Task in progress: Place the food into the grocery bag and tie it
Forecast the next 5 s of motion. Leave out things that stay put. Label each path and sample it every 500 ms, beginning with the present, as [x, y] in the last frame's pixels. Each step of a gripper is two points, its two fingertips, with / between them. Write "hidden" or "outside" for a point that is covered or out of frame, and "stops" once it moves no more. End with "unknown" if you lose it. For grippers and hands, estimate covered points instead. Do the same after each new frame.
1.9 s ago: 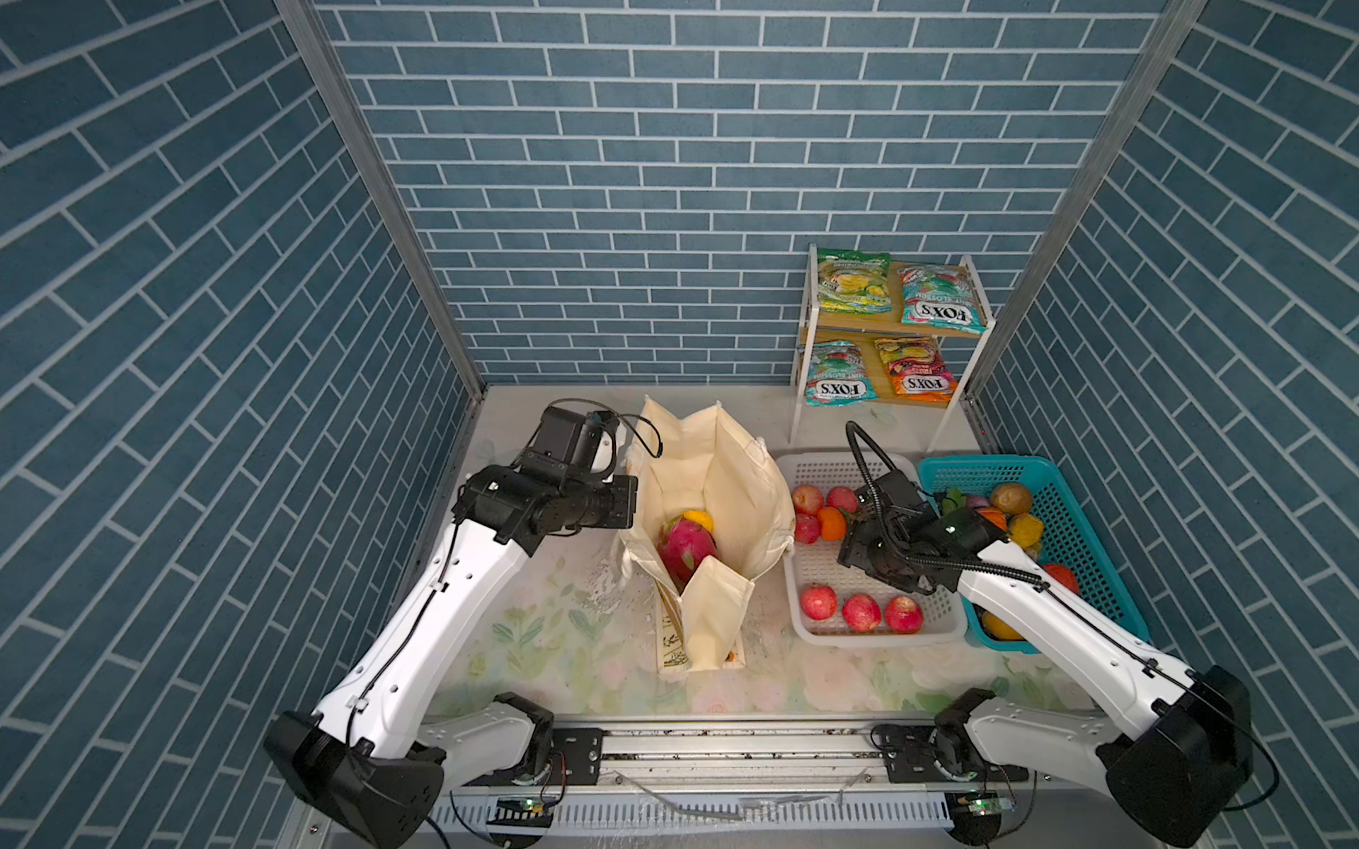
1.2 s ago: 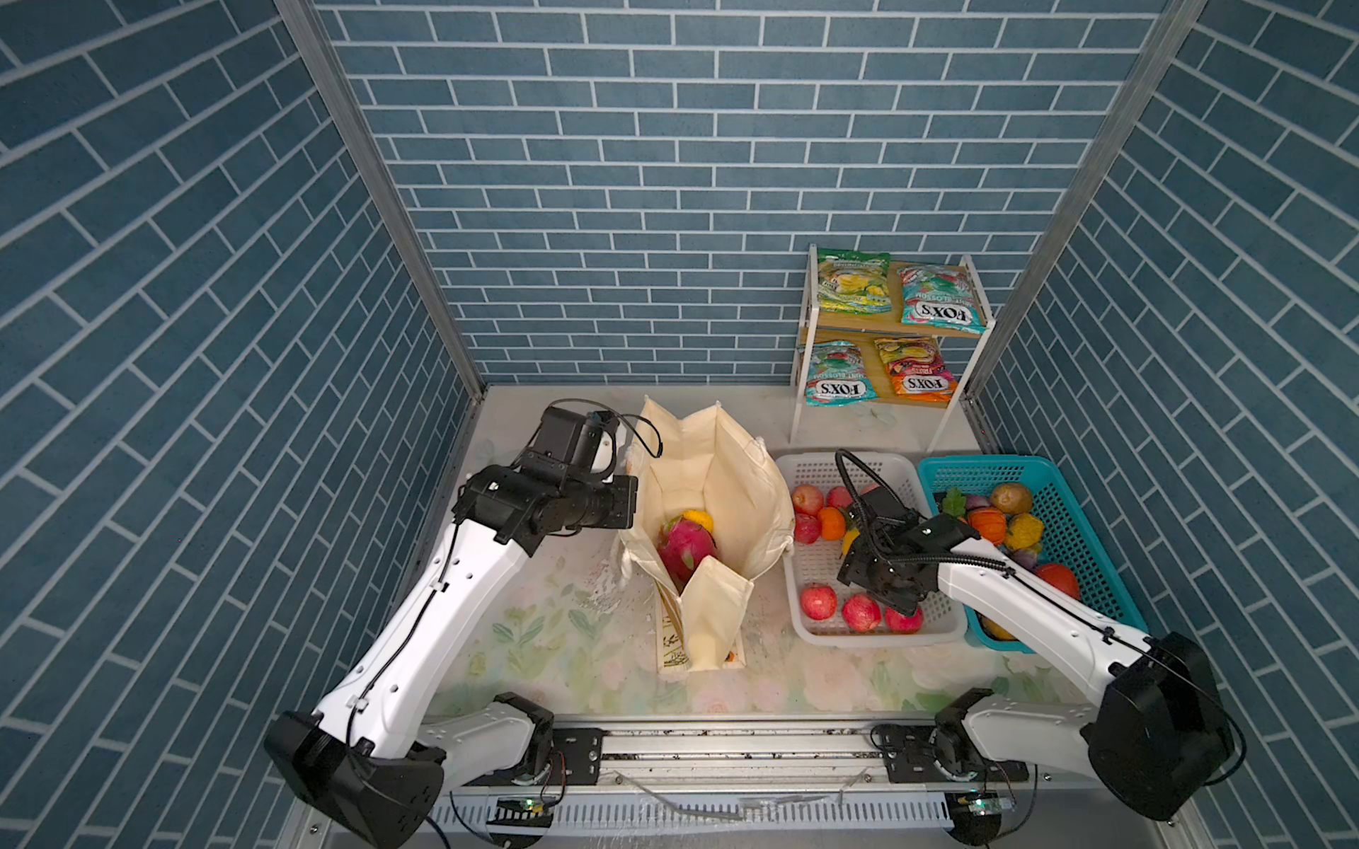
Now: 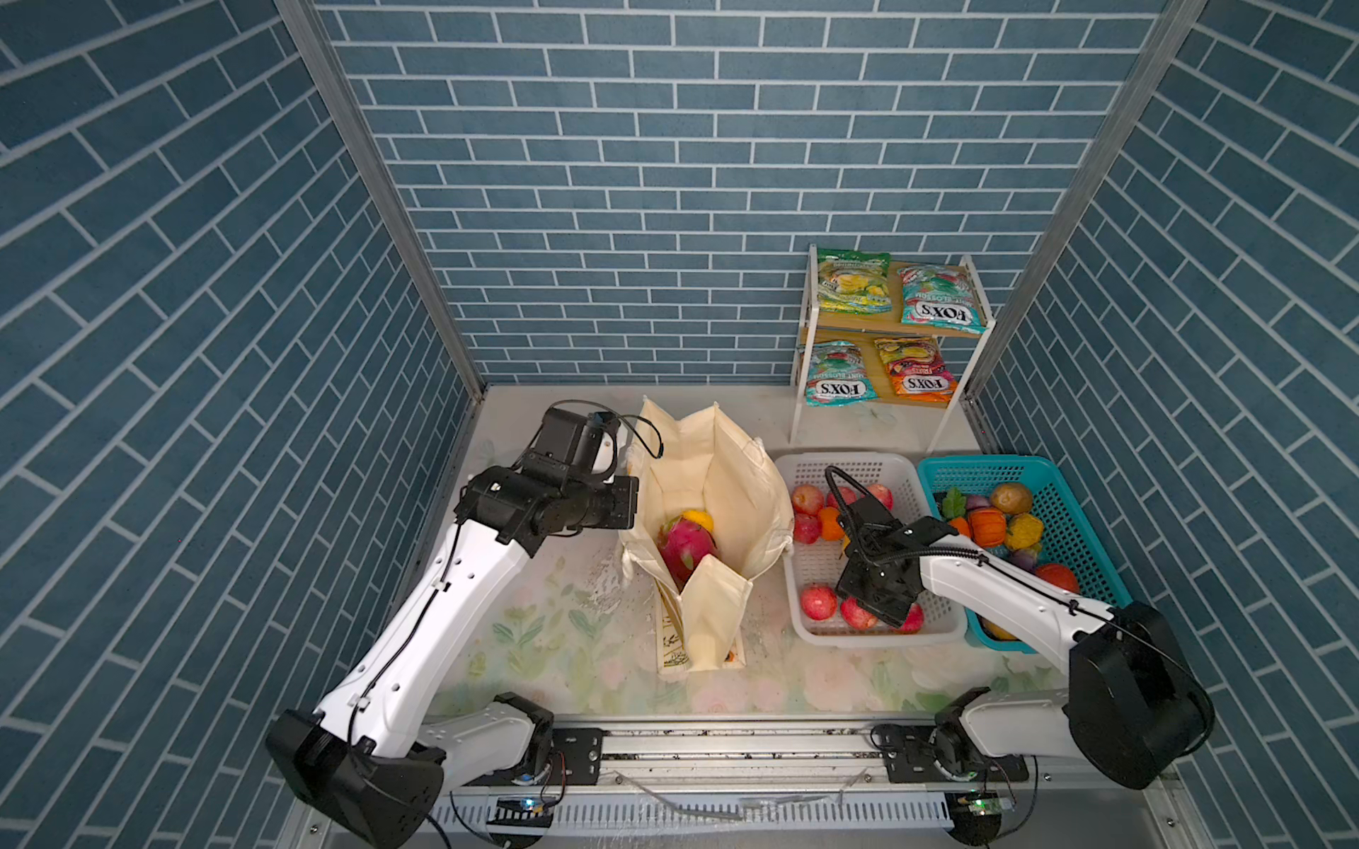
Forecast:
red apple: [860, 611] [862, 605] [872, 565] [864, 498] [805, 457] [718, 478] [699, 500] [702, 519] [709, 531] [732, 564] [740, 577]
robot's right gripper: [846, 596]/[879, 614] [849, 593]/[878, 610] [862, 551]/[893, 569] [864, 472]/[897, 487] [786, 428]/[818, 434] [696, 463]/[728, 461] [684, 494]/[715, 490] [681, 517]/[711, 511] [672, 524]/[723, 511] [686, 465]/[743, 450] [858, 381]/[925, 389]

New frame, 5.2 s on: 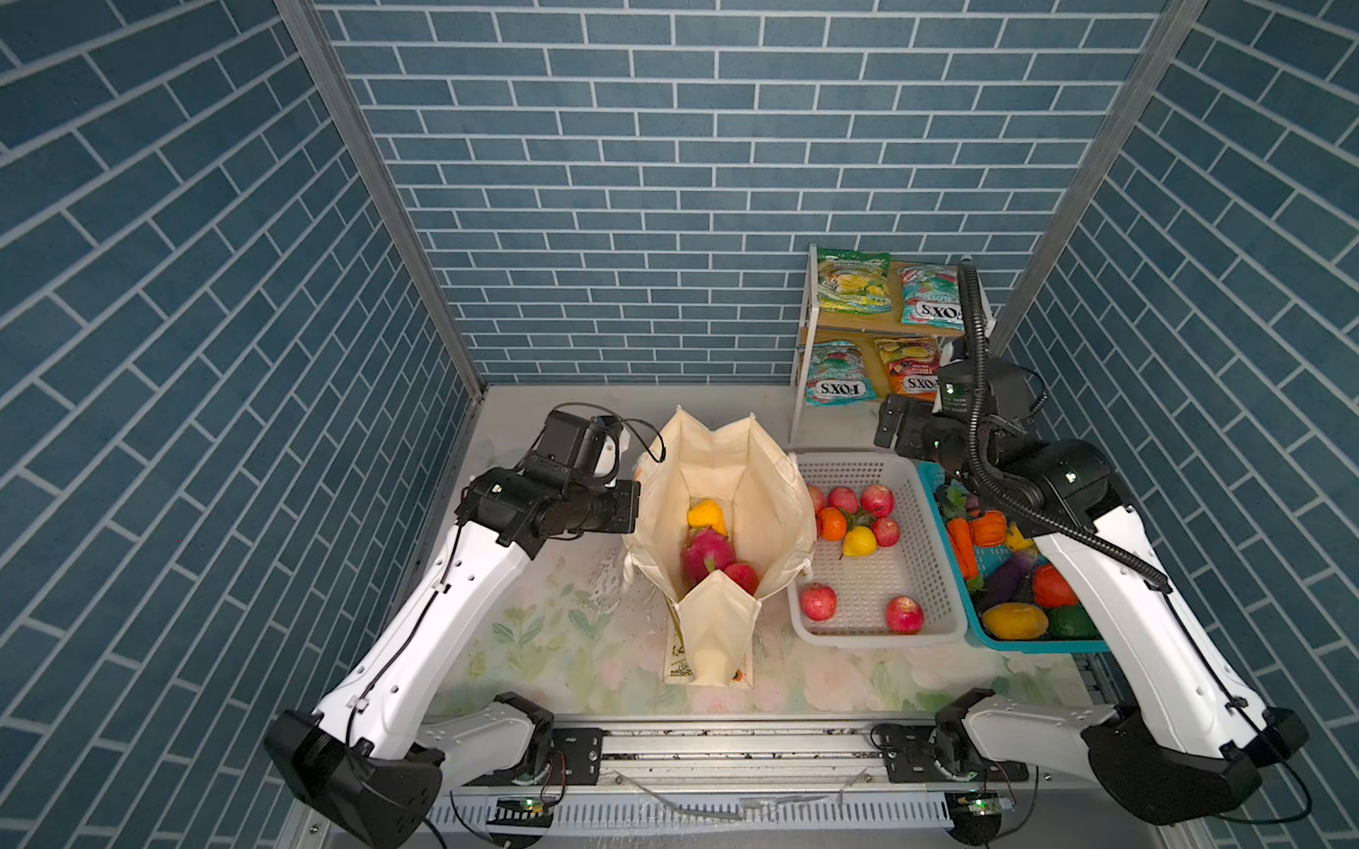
yellow-orange mango: [1013, 620] [1013, 620] [1013, 620] [1013, 620] [1013, 620] [1011, 620] [1009, 620] [1000, 616] [995, 614] [1001, 593] [1013, 559]
robot's right gripper: [885, 407]/[952, 419] [985, 489]/[1038, 528] [1012, 518]/[1047, 570] [1016, 524]/[1043, 575] [1017, 550]/[1046, 606] [1001, 569]/[1030, 624] [1002, 574]/[1034, 628] [992, 580]/[1024, 631] [992, 590]/[1014, 624] [997, 583]/[1013, 610] [1027, 529]/[1043, 557]

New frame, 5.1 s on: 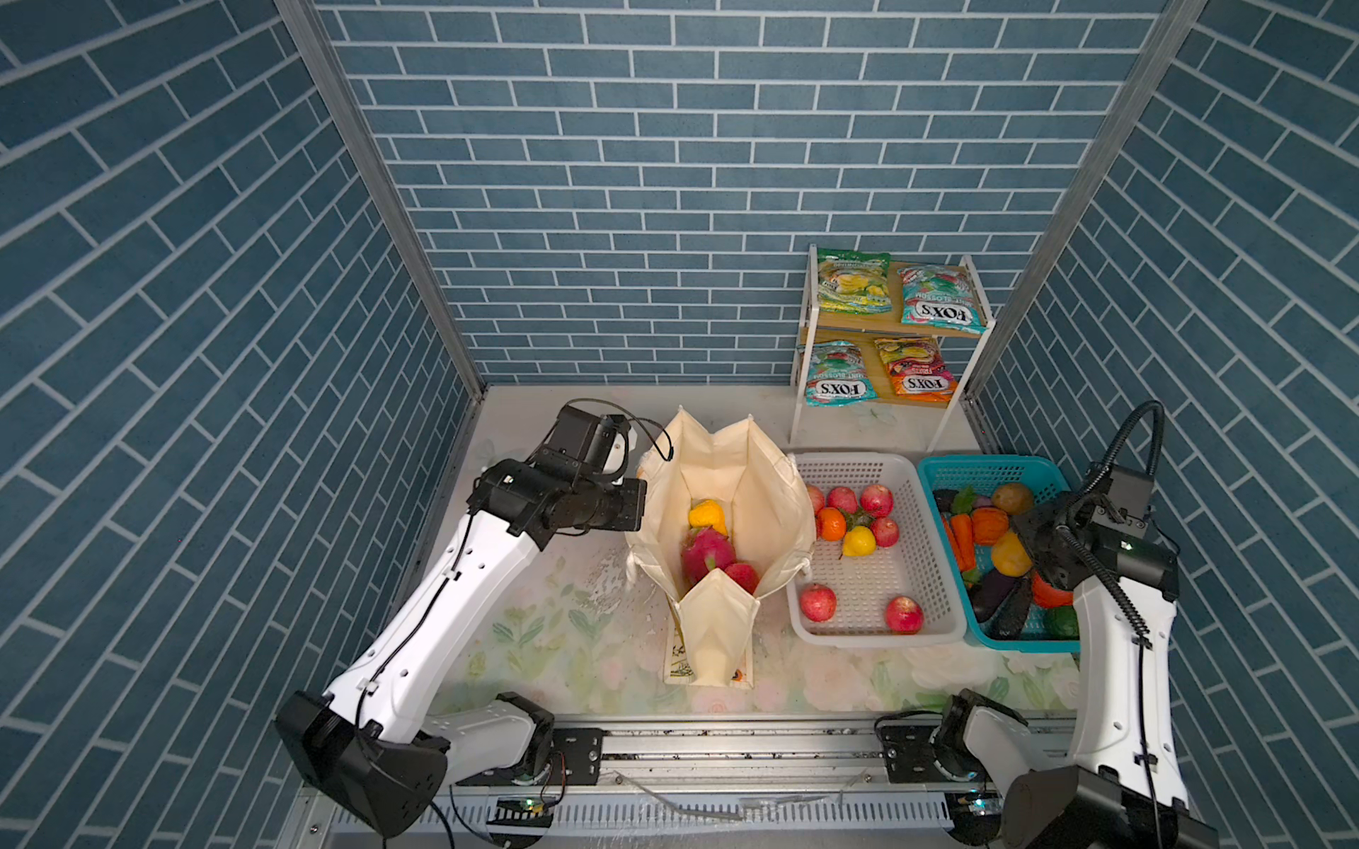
yellow-orange mango: [1015, 552] [958, 490] [865, 475] [767, 478] [730, 500] [723, 514] [720, 524] [733, 537] [752, 539] stops
robot's right gripper: [1022, 521]/[1039, 549] [952, 455]/[975, 475] [846, 442]/[873, 451] [738, 447]/[765, 444] [700, 477]/[725, 472] [692, 499]/[717, 494] [693, 509]/[718, 503] [684, 509]/[734, 493] [786, 417]/[852, 403] [966, 460]/[1031, 475] [1030, 532]/[1084, 561]

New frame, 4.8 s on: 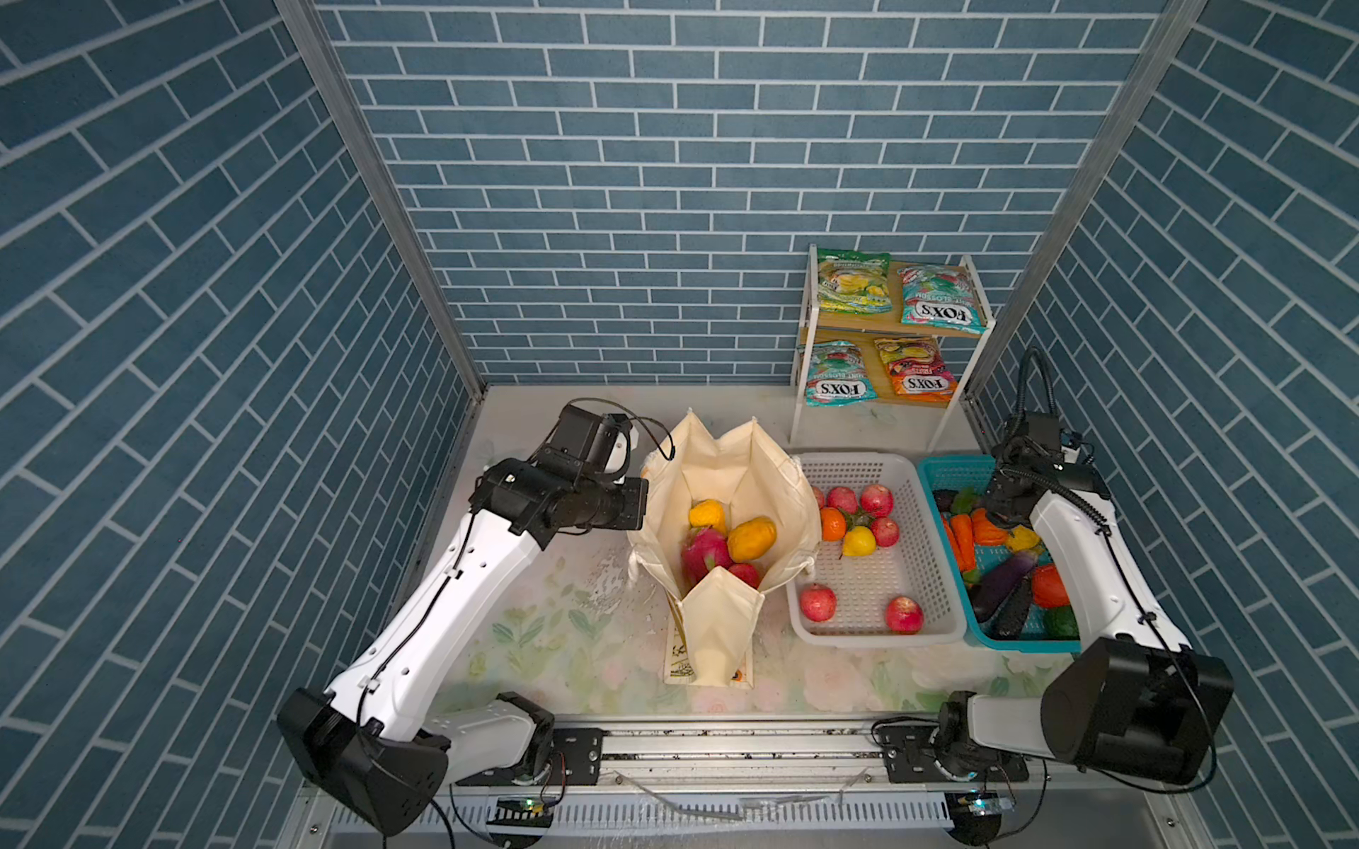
red tomato: [1053, 584] [1053, 584] [1053, 584] [1053, 586] [1057, 588] [1052, 578] [1027, 529] [1001, 479] [867, 441] [722, 463] [720, 501]
robot's right gripper: [1013, 502]/[1071, 527] [1039, 559]/[1089, 591] [1036, 564]/[1086, 600] [1035, 571]/[1085, 607] [1047, 575]/[1087, 608] [1051, 576]/[1081, 603] [1056, 548]/[1084, 577] [1002, 470]/[1034, 494] [859, 432]/[889, 440] [714, 468]/[744, 457] [710, 506]/[739, 493]

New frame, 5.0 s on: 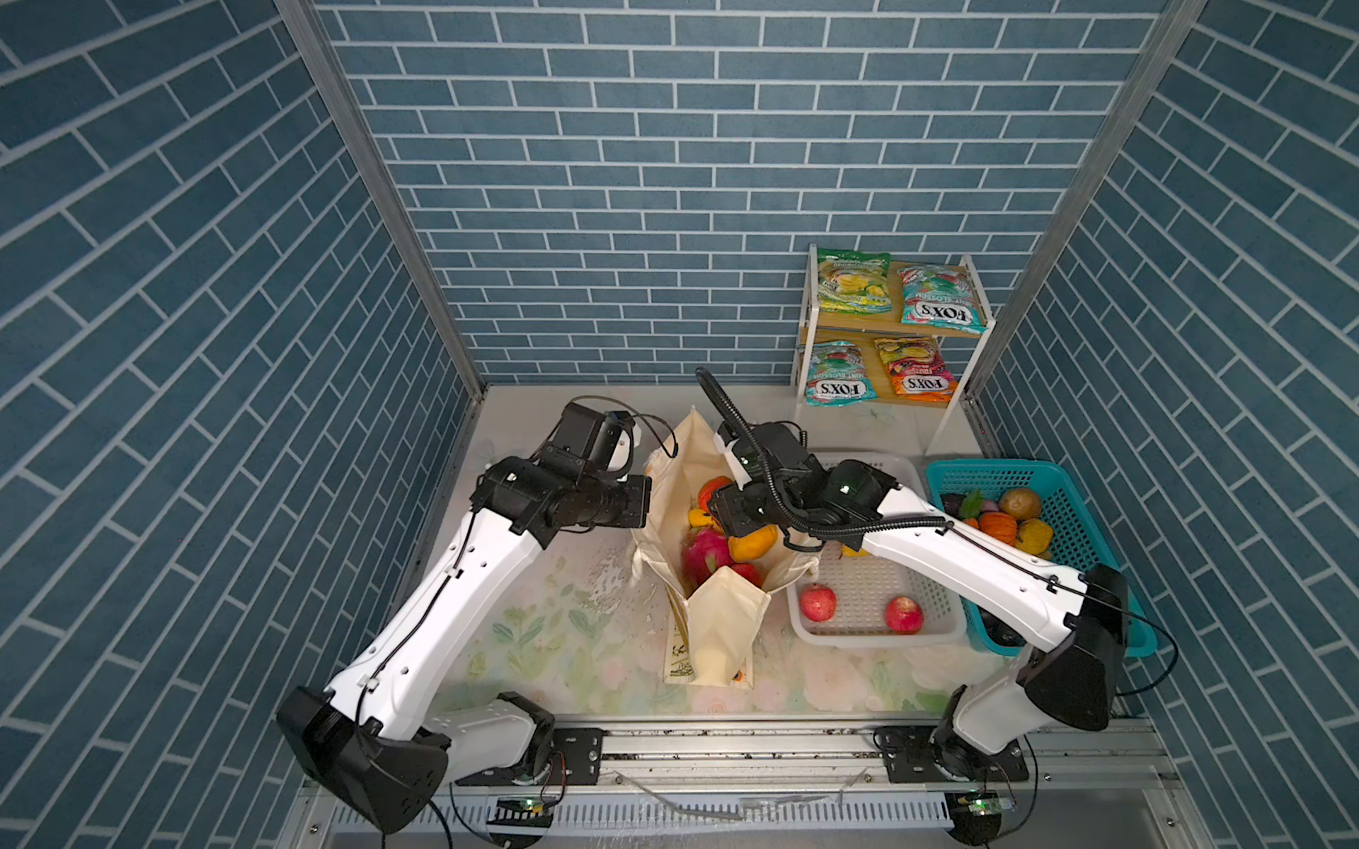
robot's right gripper: [710, 506]/[739, 493] [703, 520]/[730, 506] [702, 526]/[732, 509] [705, 490]/[756, 461] [849, 441]/[916, 432] [923, 473]/[987, 486] [999, 505]/[1054, 539] [1021, 551]/[1055, 588] [1010, 563]/[1039, 598] stops

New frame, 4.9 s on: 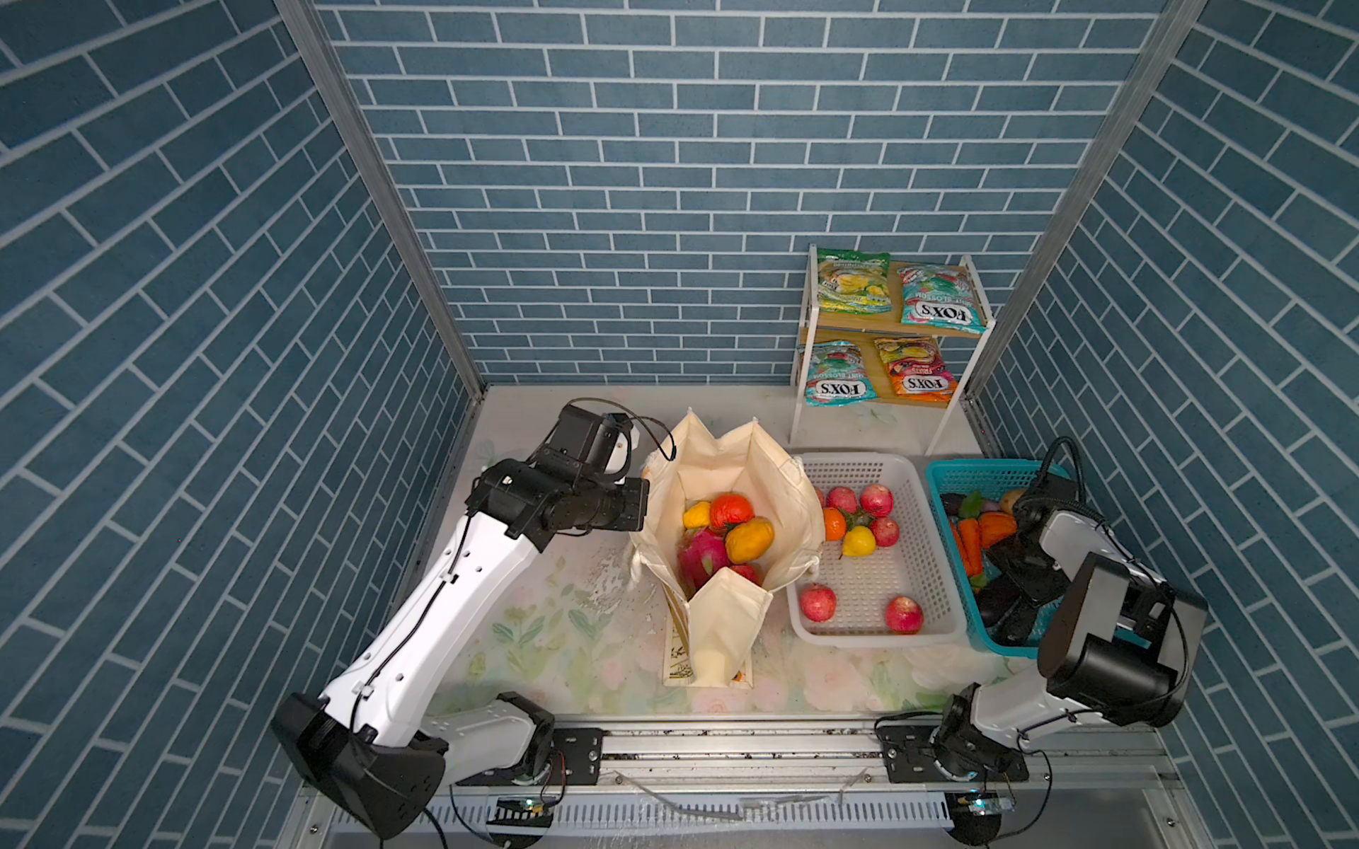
purple eggplant: [1006, 588] [1006, 588] [1006, 588] [1006, 588] [1004, 584] [1001, 580] [1020, 535] [941, 462] [810, 427] [732, 470] [719, 496]
robot's right gripper: [1006, 572]/[1031, 603] [1008, 567]/[1036, 599] [1006, 561]/[1034, 594] [1001, 557]/[1027, 591] [990, 570]/[1011, 597] [990, 574]/[1006, 594] [1026, 520]/[1041, 541] [949, 431]/[971, 444] [773, 431]/[796, 425] [709, 481]/[730, 470] [709, 516]/[729, 505]

